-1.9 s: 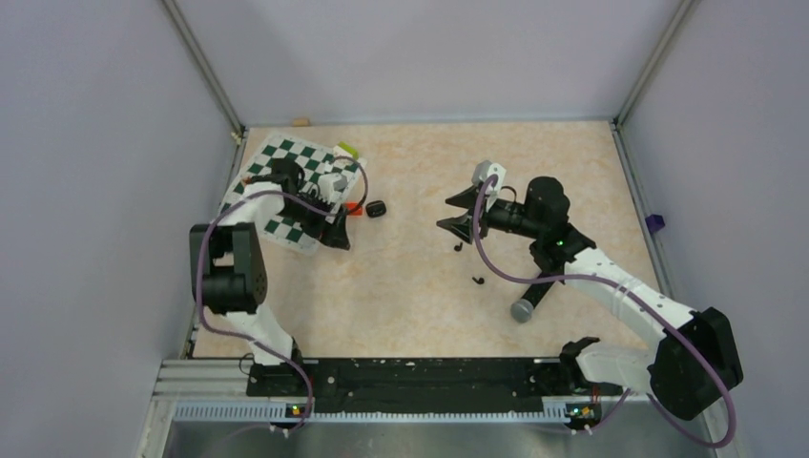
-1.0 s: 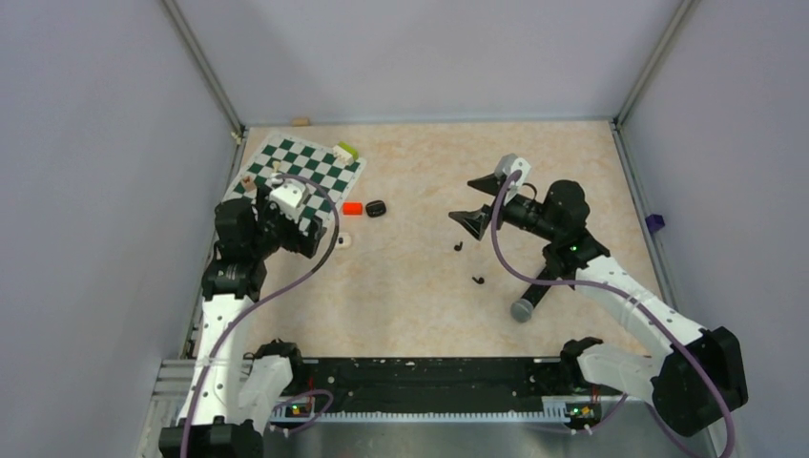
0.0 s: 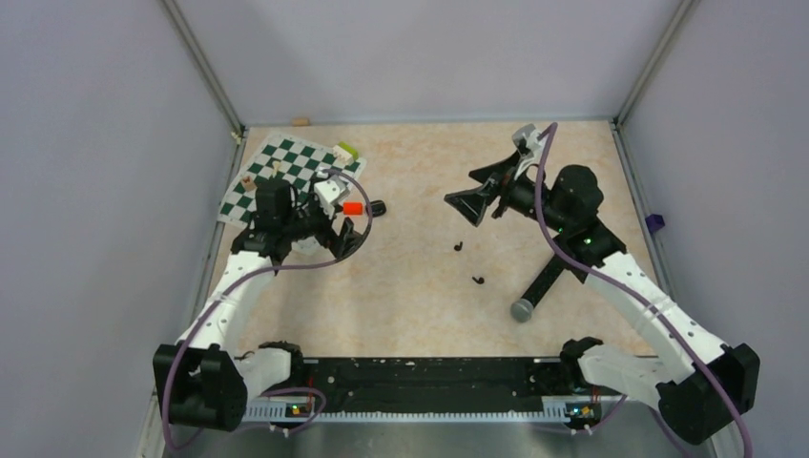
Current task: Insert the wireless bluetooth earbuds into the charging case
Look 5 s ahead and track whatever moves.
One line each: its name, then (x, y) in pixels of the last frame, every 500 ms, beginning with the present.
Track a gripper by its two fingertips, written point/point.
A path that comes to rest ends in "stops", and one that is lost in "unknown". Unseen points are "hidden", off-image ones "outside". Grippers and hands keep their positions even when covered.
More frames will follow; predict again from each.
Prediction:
black charging case: (375, 209) (375, 209) (375, 209) (375, 209) (375, 209) hidden hidden hidden hidden (439, 244) (442, 249)
robot's left gripper: (343, 210)/(363, 236) (346, 211)/(367, 238) (347, 210)/(367, 238) (351, 203)/(370, 231) (381, 206)/(394, 237) (375, 205)/(387, 233) (367, 200)/(379, 226) (368, 200)/(377, 222) (379, 216)/(383, 228) (416, 235)/(416, 252) (422, 244)/(421, 261)
robot's right gripper: (446, 195)/(469, 173) (429, 215)/(450, 194) (428, 214)/(449, 193) (445, 202)/(473, 183) (467, 200)/(492, 176) (467, 203)/(490, 177) (465, 206)/(487, 179) (464, 207)/(485, 180) (459, 214)/(475, 191) (438, 239)/(446, 229) (426, 251)/(430, 241)

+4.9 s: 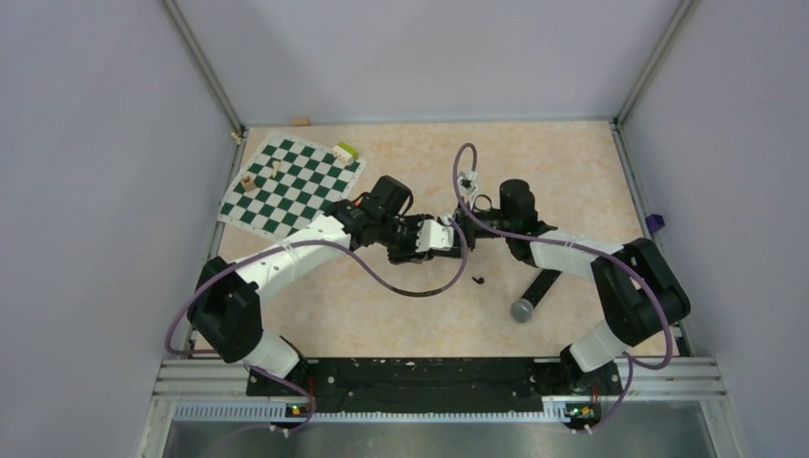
black charging case: (442, 249) (442, 249) (429, 246) (430, 244) (432, 236) (432, 230) (435, 235) (438, 241) (438, 242) (439, 243) (442, 251)
robot's left gripper: (422, 244)/(421, 261) (423, 245)/(421, 263) (417, 221)/(417, 257) (421, 212)/(417, 238) (431, 220)/(426, 240) (436, 229)/(432, 244) (435, 233)/(434, 237) (436, 245)/(435, 251) (437, 245)/(435, 251) (438, 243)/(437, 250) (441, 252)/(441, 259)
robot's right gripper: (426, 251)/(430, 240) (423, 251)/(425, 248) (426, 247)/(427, 245) (437, 242)/(437, 238) (438, 236)/(439, 231) (439, 226)/(440, 221) (438, 229)/(440, 221) (435, 239)/(442, 213) (434, 242)/(444, 212) (435, 237)/(450, 210) (441, 225)/(459, 200)

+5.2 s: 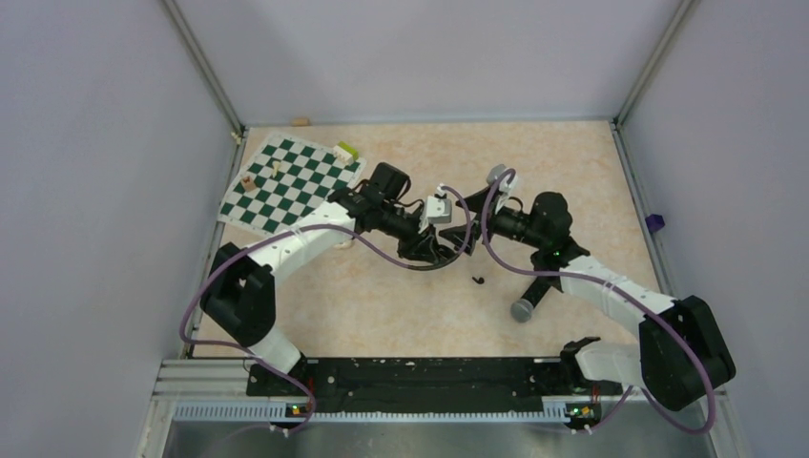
black charging case: (444, 254) (440, 250) (439, 249) (437, 246) (425, 231) (406, 225) stops
robot's left gripper: (440, 254)/(439, 261) (438, 251)/(437, 259) (435, 249)/(434, 257) (432, 254)/(431, 262) (419, 238)/(419, 245) (399, 233)/(400, 241) stops
robot's right gripper: (440, 229)/(456, 202) (439, 246)/(447, 214) (440, 247)/(447, 213) (448, 219)/(467, 186) (454, 235)/(466, 198) (466, 248)/(475, 227) (481, 290)/(488, 262) (478, 279)/(488, 246) (486, 262)/(500, 229) (476, 245)/(489, 222) (478, 268)/(487, 258)

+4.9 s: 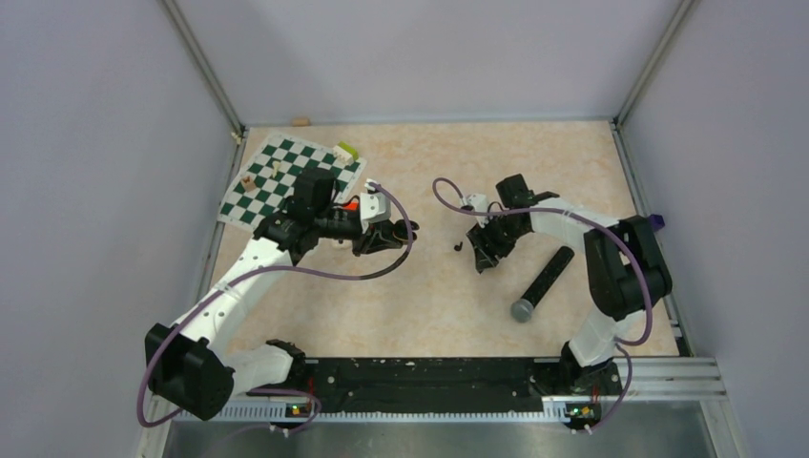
black earbud: (480, 269) (480, 270) (479, 271) (478, 254) (477, 232) (467, 219) (446, 220) (434, 231) (426, 240) stops
robot's right gripper: (477, 268)/(487, 256) (478, 268)/(485, 260) (479, 267)/(480, 265) (475, 255)/(476, 253) (477, 223)/(479, 220) (476, 208)/(478, 206) (448, 214)/(449, 211) (435, 213)/(436, 210) (429, 237)/(430, 234) stops

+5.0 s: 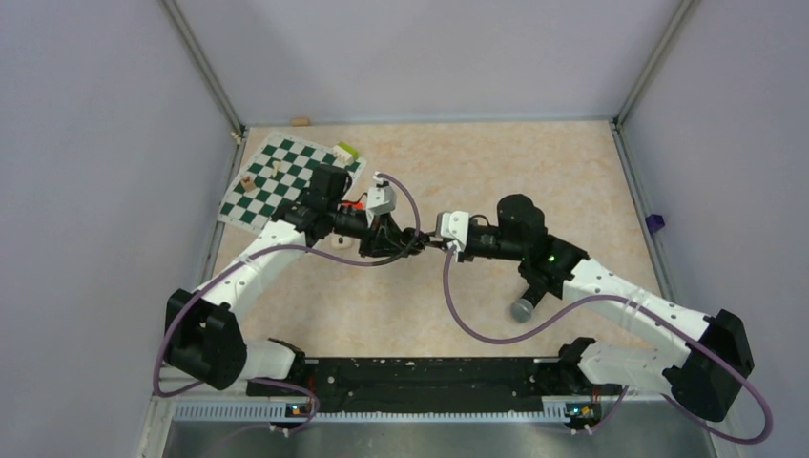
robot's right gripper: (424, 240)/(425, 236) (424, 244)/(425, 240) (420, 240)/(421, 236) (422, 232)/(423, 228) (421, 238)/(422, 234) (420, 241)/(421, 238) (419, 240)/(420, 236) (419, 244)/(419, 240) (418, 248)/(419, 242) (418, 262)/(419, 241) (419, 263)/(420, 241)

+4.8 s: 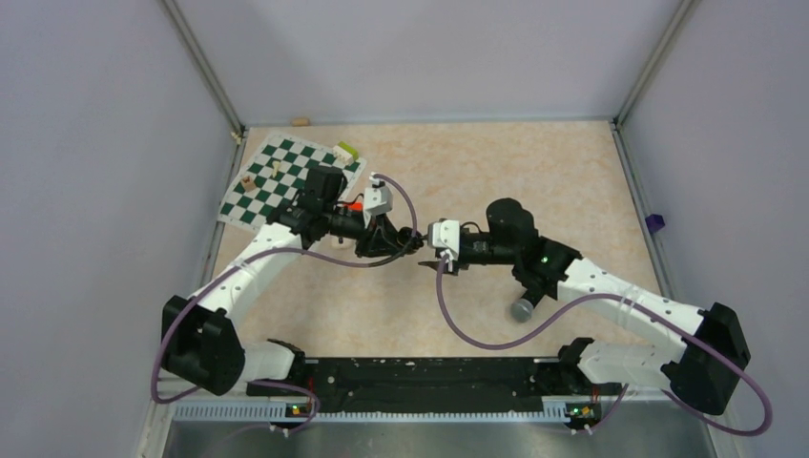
black charging case: (408, 239) (408, 238) (391, 220) (385, 218) (382, 220) stops
black earbud: hidden (418, 273) (397, 254) stops
black earbud: hidden hidden (458, 247) hidden hidden (479, 245) stops
robot's left gripper: (404, 244)/(404, 251) (406, 244)/(406, 251) (388, 223)/(389, 230) (365, 213)/(366, 220) (379, 225)/(380, 232) stops
robot's right gripper: (418, 262)/(419, 241) (419, 263)/(420, 241) (431, 229)/(440, 201) (437, 238)/(446, 227) (455, 246)/(470, 232) (459, 244)/(472, 229) (412, 220)/(420, 211) (396, 249)/(404, 245) (391, 251)/(399, 247) stops

